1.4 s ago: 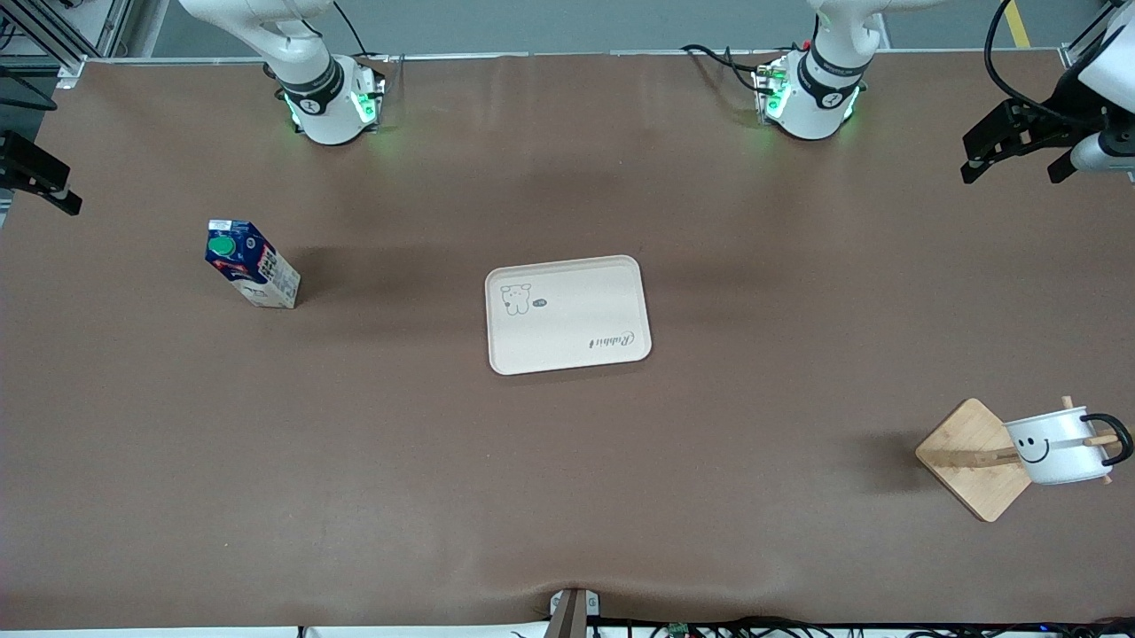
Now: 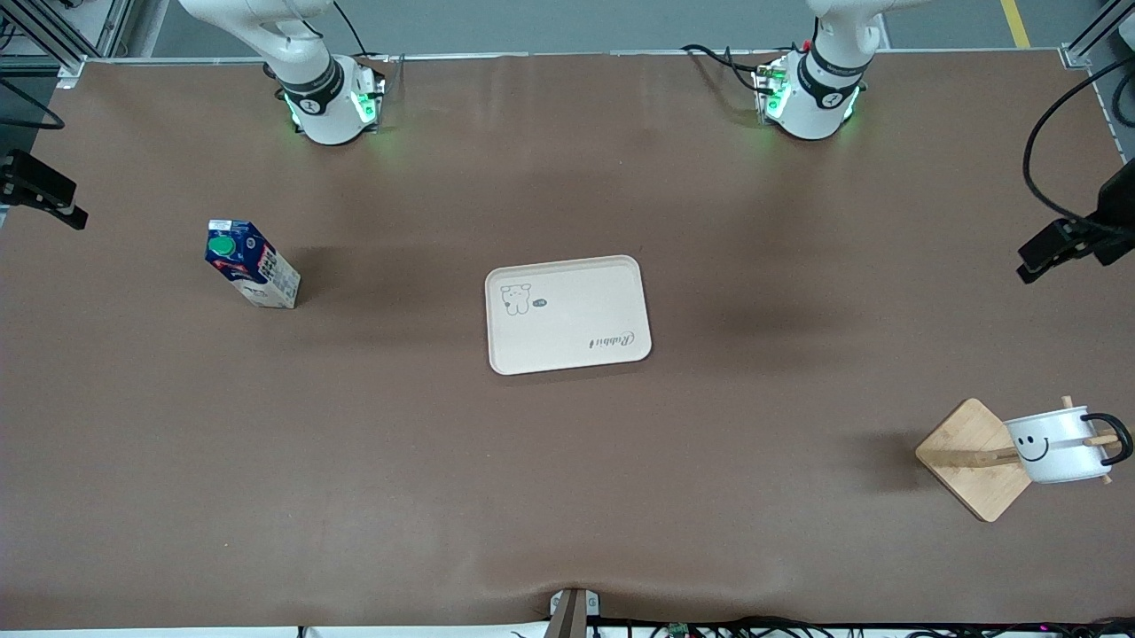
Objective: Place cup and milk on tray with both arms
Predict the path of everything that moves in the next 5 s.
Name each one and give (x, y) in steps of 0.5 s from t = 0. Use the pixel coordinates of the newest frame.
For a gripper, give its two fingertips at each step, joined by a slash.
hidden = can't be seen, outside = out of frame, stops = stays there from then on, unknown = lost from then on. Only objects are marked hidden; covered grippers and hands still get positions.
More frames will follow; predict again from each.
robot's left gripper: (1026, 277)/(1097, 260) (995, 332)/(1047, 307) (986, 368)/(1031, 345) (993, 407)/(1033, 389) (1004, 436)/(1043, 420) (1005, 453)/(1038, 442) (1000, 457)/(1031, 447) (998, 457)/(1022, 449) (1009, 457)/(1016, 454) (1008, 458)/(1015, 456) (1006, 448)/(1013, 447)

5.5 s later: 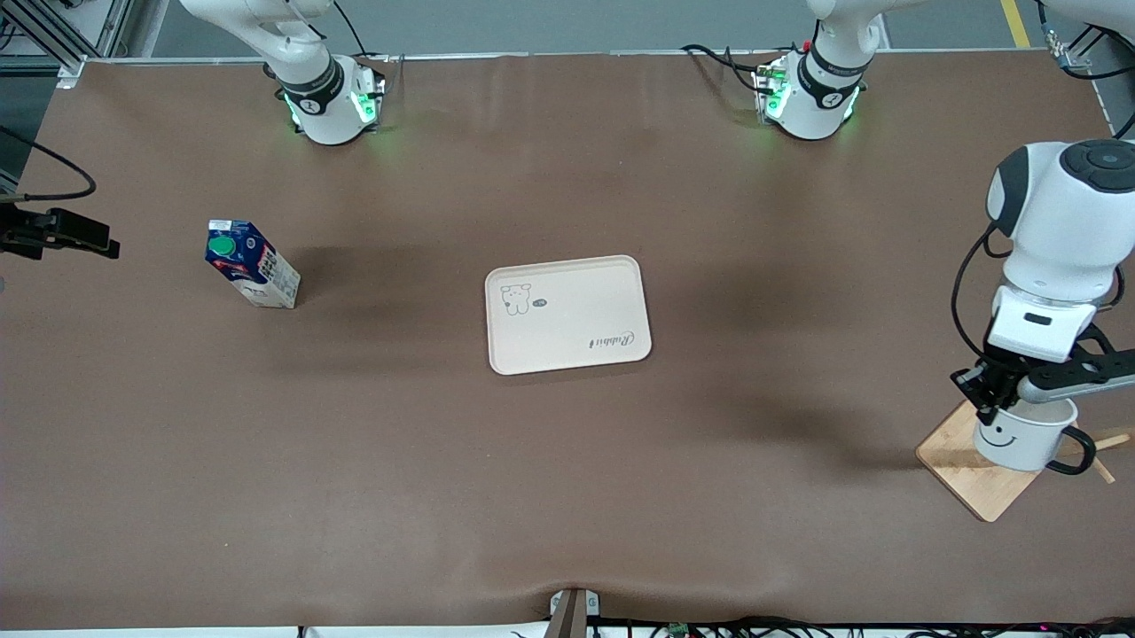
white smiley mug: (1027, 434) (911, 386) (795, 338) (679, 290) (646, 284) (616, 279) stops
robot's left gripper: (983, 420)/(989, 419) (938, 389)/(944, 388) (806, 340)/(811, 340) (649, 275)/(653, 276) (595, 258)/(599, 259) (581, 257)/(585, 258) (587, 262)/(591, 262) (588, 264)/(591, 264) (572, 270)/(598, 273) (576, 287)/(629, 287) (682, 324)/(744, 315)
robot's right gripper: (41, 248)/(113, 247) (52, 268)/(118, 271) (69, 275)/(131, 279) (114, 276)/(169, 280) (156, 273)/(207, 275) (177, 266)/(227, 267) (185, 253)/(234, 253) (192, 248)/(240, 248) (194, 243)/(242, 243) (200, 243)/(247, 243) (205, 241)/(251, 241)

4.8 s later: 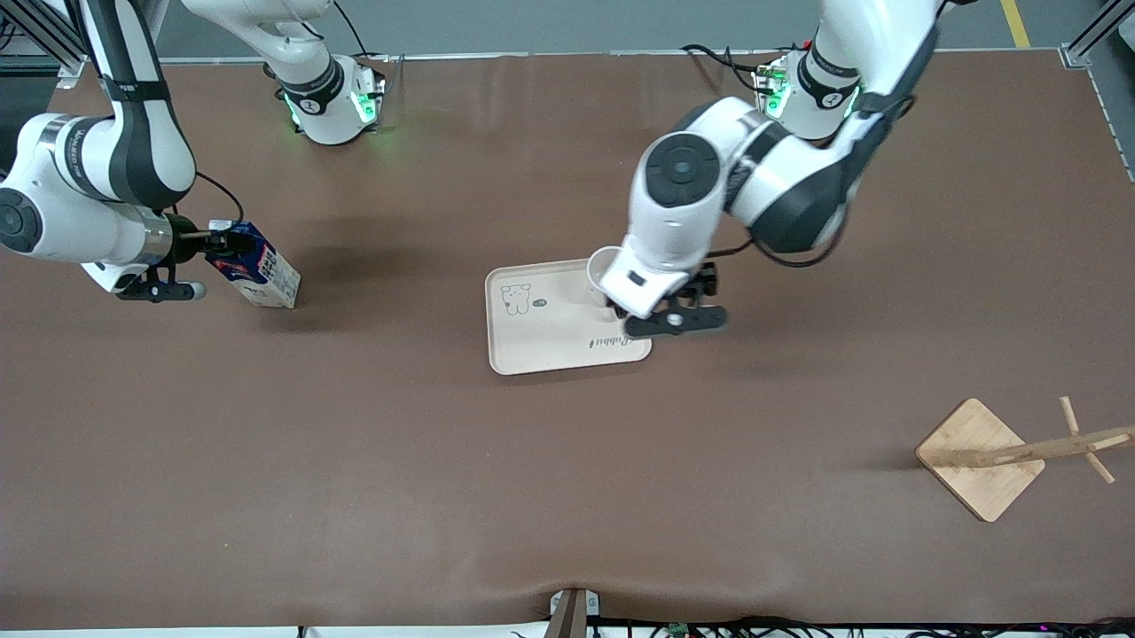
blue and white milk carton: (252, 264) (250, 261) (248, 259) (263, 258) (277, 258) (292, 257) (373, 271) (457, 286) (494, 295) (502, 291) (507, 288)
robot's left gripper: (628, 306)/(686, 300) (749, 330)/(815, 321) (841, 300)/(917, 291) (951, 249)/(1036, 243) (965, 231)/(1048, 223) (963, 225)/(1045, 217) (967, 224)/(1049, 215) (955, 220)/(1033, 213) (952, 218)/(1030, 211) stops
robot's right gripper: (202, 242)/(249, 242) (211, 241)/(251, 241) (211, 236)/(243, 236) (175, 226)/(210, 225) (171, 231)/(208, 229) (252, 238)/(291, 236) (331, 243)/(367, 244) (429, 270)/(464, 269) (467, 282)/(500, 281) (476, 280)/(509, 277) (481, 275)/(515, 271)

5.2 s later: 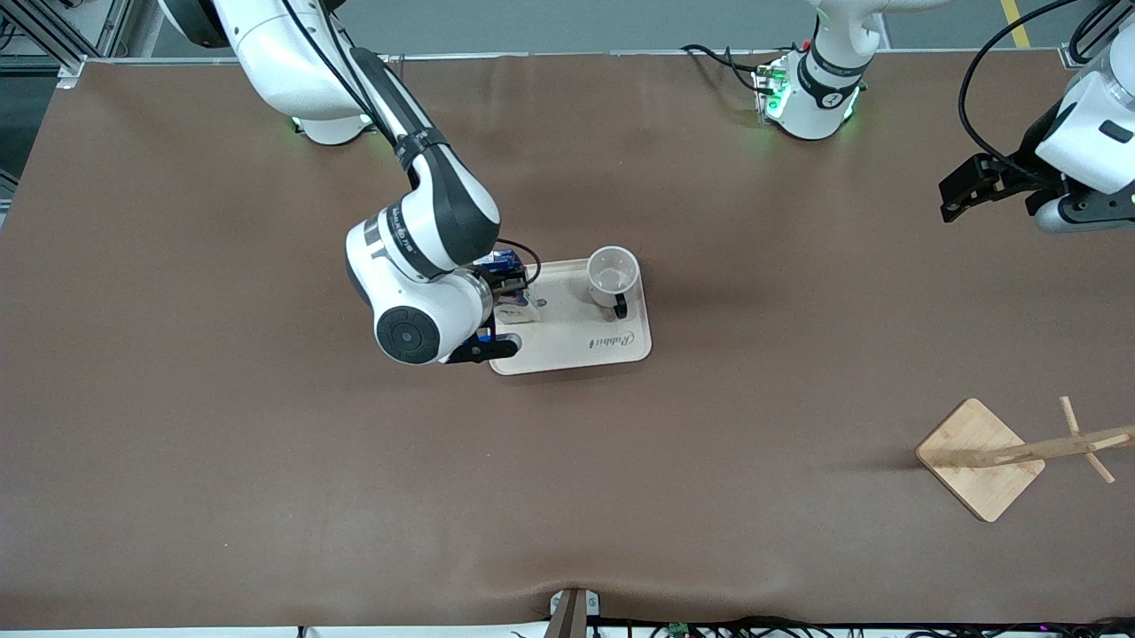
robot's right gripper: (482, 274)/(515, 269) (484, 277)/(518, 273) (490, 279)/(524, 274) (489, 279)/(527, 274) (482, 283)/(532, 277) (483, 282)/(533, 278) (484, 284)/(534, 281) (492, 280)/(543, 279) (486, 282)/(537, 282) (398, 297)/(455, 302) (236, 294)/(299, 309)

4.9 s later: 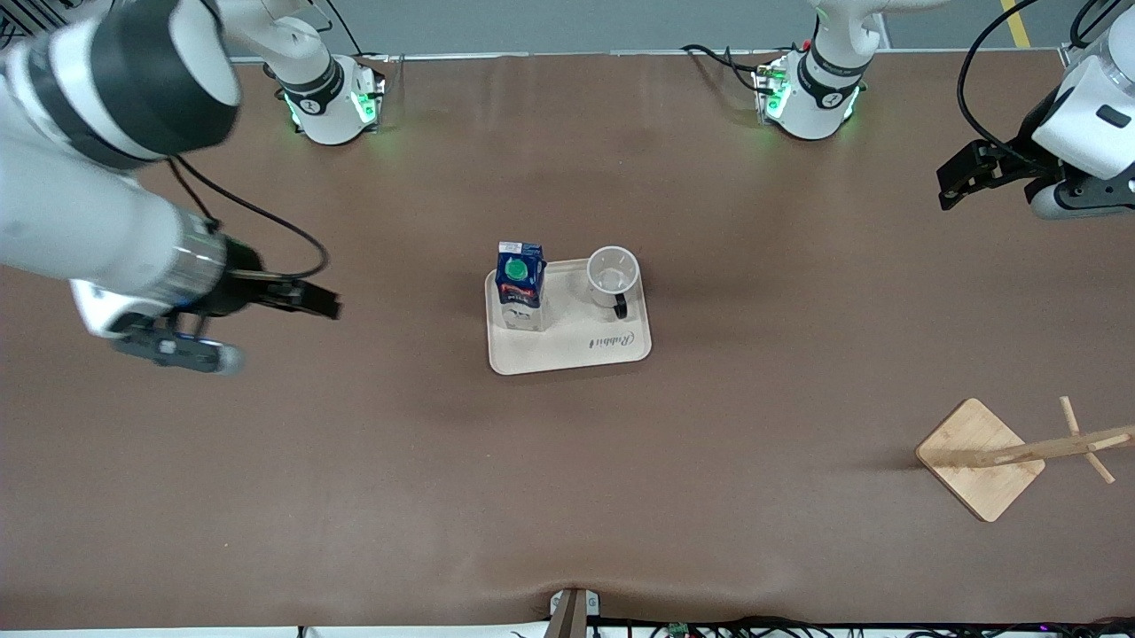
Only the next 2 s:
robot's right gripper: (278, 296)/(340, 308) (97, 278)/(164, 293) (45, 257)/(112, 270) (33, 246)/(97, 257) outside/(57, 241)

